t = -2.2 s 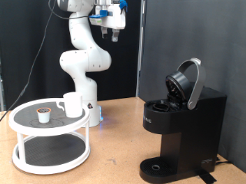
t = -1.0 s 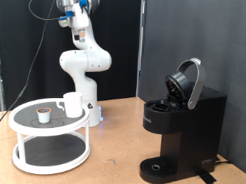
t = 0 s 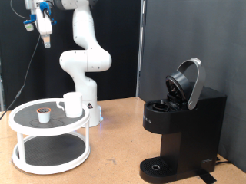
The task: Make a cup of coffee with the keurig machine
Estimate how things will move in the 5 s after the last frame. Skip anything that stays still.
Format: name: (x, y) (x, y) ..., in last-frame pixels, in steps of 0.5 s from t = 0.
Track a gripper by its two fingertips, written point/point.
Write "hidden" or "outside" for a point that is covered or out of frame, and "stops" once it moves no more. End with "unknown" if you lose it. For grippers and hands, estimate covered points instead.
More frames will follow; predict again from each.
white coffee pod with orange rim: (44, 115) (44, 115) (44, 115) (44, 115) (44, 115) (44, 115) (44, 110) (46, 103) (57, 97) (67, 92) (84, 84)
gripper: (45, 44)/(47, 47) (44, 52)/(46, 56) (42, 76)/(45, 81) (42, 97)/(44, 102) (43, 107)/(45, 113) (43, 110)/(45, 117) (44, 112)/(45, 115) (43, 98)/(44, 101) (47, 93)/(48, 97) (69, 87)/(69, 90) (82, 84)/(82, 86)

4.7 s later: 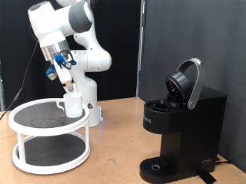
white coffee pod with orange rim: (71, 90) (93, 80) (106, 78) (121, 73) (140, 71) (153, 73) (156, 82) (157, 93) (159, 102) (160, 105) (161, 107)
gripper: (71, 88)/(71, 90) (92, 79)/(92, 81) (106, 76)/(107, 78) (120, 72)/(122, 74) (138, 69)/(141, 71) (150, 68)/(154, 70) (152, 78)/(157, 80) (154, 91)/(159, 93) (156, 99)/(160, 102) (155, 101)/(162, 106) (151, 91)/(160, 97)

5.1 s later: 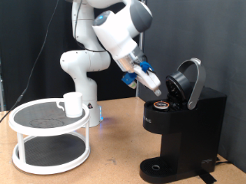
gripper: (149, 88)/(158, 94) (146, 82)/(153, 87) (146, 66)/(152, 69) (144, 56)/(151, 59) (158, 44)/(167, 44) (179, 39)/(189, 39) (185, 40)/(196, 39) (197, 41)/(210, 40) (201, 44)/(214, 43) (206, 47)/(219, 48) (205, 49)/(217, 50)

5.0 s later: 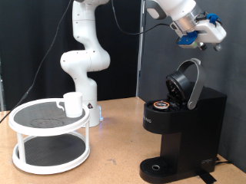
black keurig lid with silver handle: (186, 84) (186, 84) (183, 84) (181, 84) (178, 85) (172, 91) (171, 95) (170, 99) stops
gripper: (205, 49)/(217, 50) (208, 52)/(211, 52) (205, 56)/(205, 56) (195, 58)/(195, 58) (180, 60)/(180, 60) (163, 69)/(163, 69) (150, 88)/(150, 88) (145, 100)/(145, 100) (146, 97)/(146, 97) (144, 81)/(144, 81) (140, 77)/(140, 77)

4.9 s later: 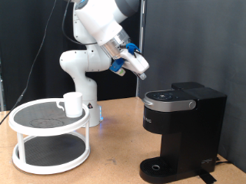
gripper: (143, 78)/(143, 78) (124, 72)/(124, 72) (115, 68)/(115, 68) (95, 61)/(95, 61) (84, 58)/(84, 58) (72, 60)/(72, 60) (60, 62)/(60, 62) (59, 68)/(59, 68) (58, 79)/(59, 81) (58, 90)/(60, 94) (58, 98)/(61, 103)

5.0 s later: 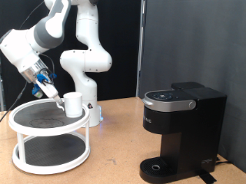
white mug: (72, 105) (72, 105) (71, 104) (72, 99) (73, 87) (84, 88) (101, 98) (113, 103) (117, 116) (122, 130) (128, 140)
gripper: (58, 98)/(61, 103) (60, 100)/(62, 104) (61, 102)/(61, 103) (62, 101)/(62, 101) (62, 82)/(62, 82) (73, 86)/(73, 86) (92, 97)/(92, 97) (103, 100)/(103, 100) (105, 111)/(105, 111) (111, 127)/(111, 127) (115, 137)/(115, 137)

